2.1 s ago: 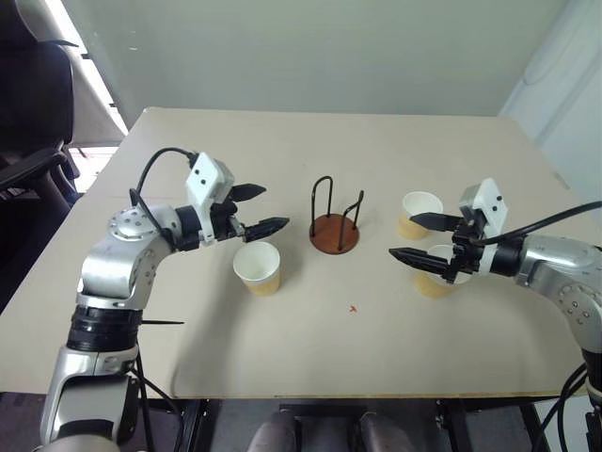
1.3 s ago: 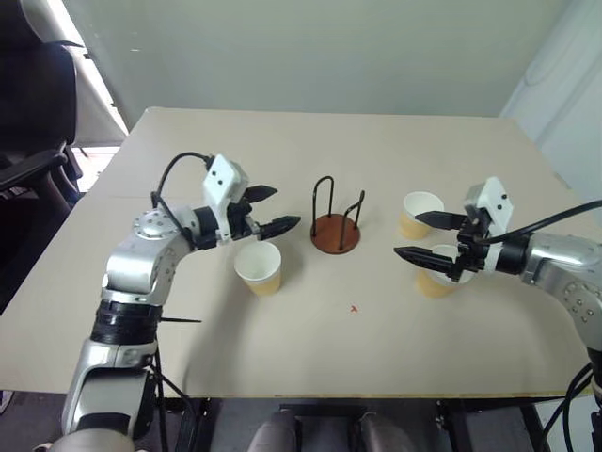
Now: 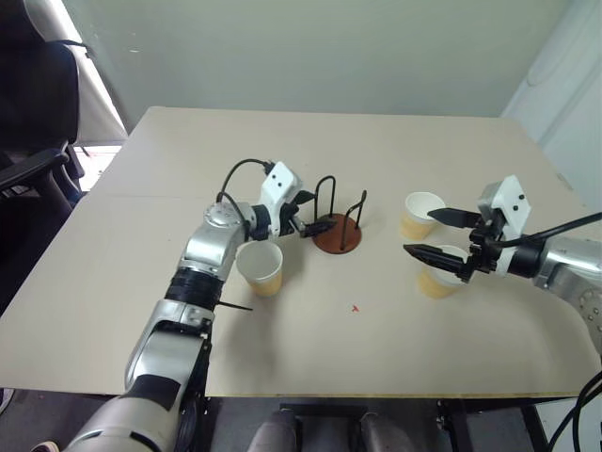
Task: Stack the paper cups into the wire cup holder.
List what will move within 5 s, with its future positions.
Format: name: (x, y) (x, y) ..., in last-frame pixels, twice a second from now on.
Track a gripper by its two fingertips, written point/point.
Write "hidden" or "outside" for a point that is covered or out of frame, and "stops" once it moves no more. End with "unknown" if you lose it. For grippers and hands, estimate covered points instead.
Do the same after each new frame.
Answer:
wire cup holder with wooden base: (337, 219) (337, 219) (344, 221) (353, 229) (362, 268) (366, 292) (362, 298) (357, 296) stops
left gripper: (316, 196)/(337, 222) (327, 202)/(338, 218) (334, 209)/(335, 212) (343, 215)/(344, 218) (355, 250)/(355, 255) (361, 272)/(362, 277) (359, 268)/(357, 286) (356, 251)/(350, 290) (328, 212)/(329, 256) (305, 191)/(312, 234) (292, 191)/(300, 233)
right gripper: (427, 213)/(403, 246) (433, 210)/(408, 243) (437, 212)/(412, 244) (458, 218)/(433, 252) (479, 218)/(456, 262) (479, 226)/(457, 271) (478, 227)/(456, 272) (474, 222)/(453, 268) (470, 203)/(447, 248) (447, 188)/(428, 230) (426, 185)/(411, 223)

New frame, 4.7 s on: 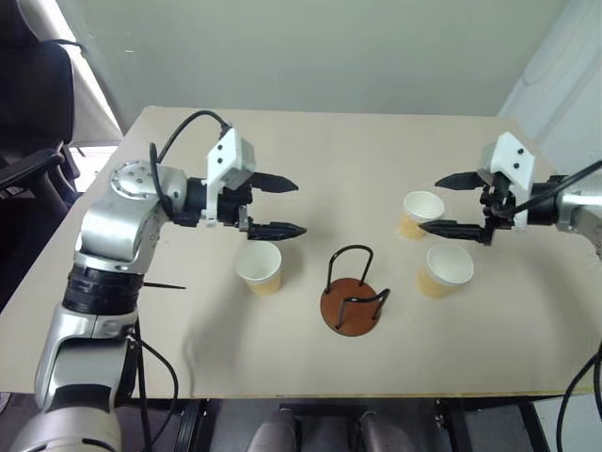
tan and white paper cup: (421, 215) (421, 215) (421, 215) (421, 215) (418, 217) (415, 219) (392, 241) (369, 270) (361, 289) (361, 294) (361, 294)
left gripper: (299, 188)/(307, 231) (287, 193)/(296, 234) (286, 199)/(292, 242) (285, 205)/(288, 249) (282, 213)/(283, 257) (286, 217)/(283, 263) (293, 217)/(288, 264) (295, 216)/(289, 264) (298, 219)/(291, 268) (304, 220)/(296, 270) (306, 219)/(298, 269)
right gripper: (435, 185)/(419, 225) (420, 185)/(406, 221) (418, 197)/(407, 223) (416, 210)/(409, 225) (413, 220)/(408, 229) (415, 228)/(408, 241) (394, 252)/(388, 266) (376, 267)/(378, 289) (391, 251)/(395, 292) (423, 245)/(426, 292) (440, 261)/(444, 301)

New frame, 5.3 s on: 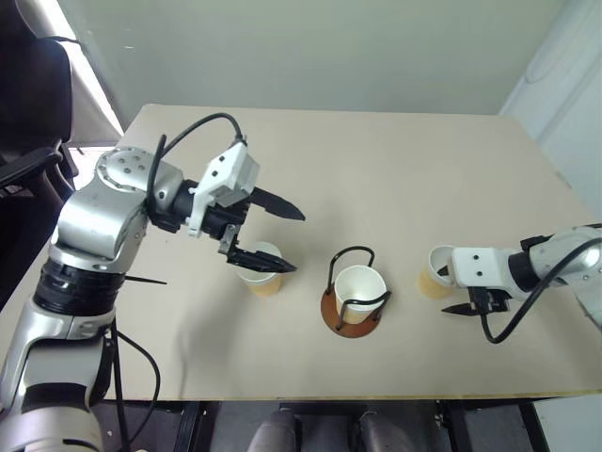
tan and white paper cup: (445, 271) (426, 258) (403, 242) (384, 261) (371, 279) (364, 288) stops
left gripper: (305, 219)/(297, 268) (305, 221)/(296, 270) (305, 222)/(296, 272) (306, 225)/(297, 274) (306, 224)/(297, 273) (298, 230)/(288, 279) (284, 239)/(273, 288) (271, 249)/(259, 297) (263, 251)/(251, 299) (261, 269)/(256, 296) (263, 275)/(265, 282)
right gripper: (437, 273)/(441, 310) (425, 267)/(424, 288) (408, 257)/(402, 272) (390, 278)/(386, 292) (372, 280)/(378, 302) (365, 263)/(374, 295) (369, 239)/(375, 275) (373, 215)/(376, 256) (376, 212)/(379, 253) (378, 213)/(380, 253) (384, 216)/(386, 254)

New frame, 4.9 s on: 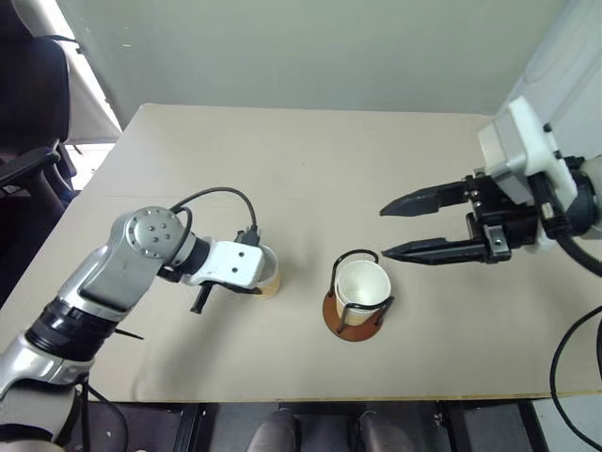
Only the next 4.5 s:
tan and white paper cup: (257, 270) (271, 218) (317, 191) (353, 228) (376, 254) (372, 254) (366, 265) (368, 283) stops
left gripper: (261, 285)/(262, 292) (274, 234)/(277, 242) (313, 202)/(322, 219) (344, 234)/(351, 257) (367, 260)/(370, 283) (364, 263)/(364, 282) (364, 268)/(356, 290) (379, 243)/(350, 283) (330, 164)/(335, 212) (228, 166)/(262, 183)
right gripper: (380, 214)/(382, 253) (403, 225)/(403, 258) (404, 245)/(405, 280) (423, 238)/(421, 290) (447, 222)/(441, 285) (469, 204)/(460, 269) (474, 196)/(464, 262) (472, 190)/(458, 252) (462, 187)/(437, 223) (473, 202)/(439, 210)

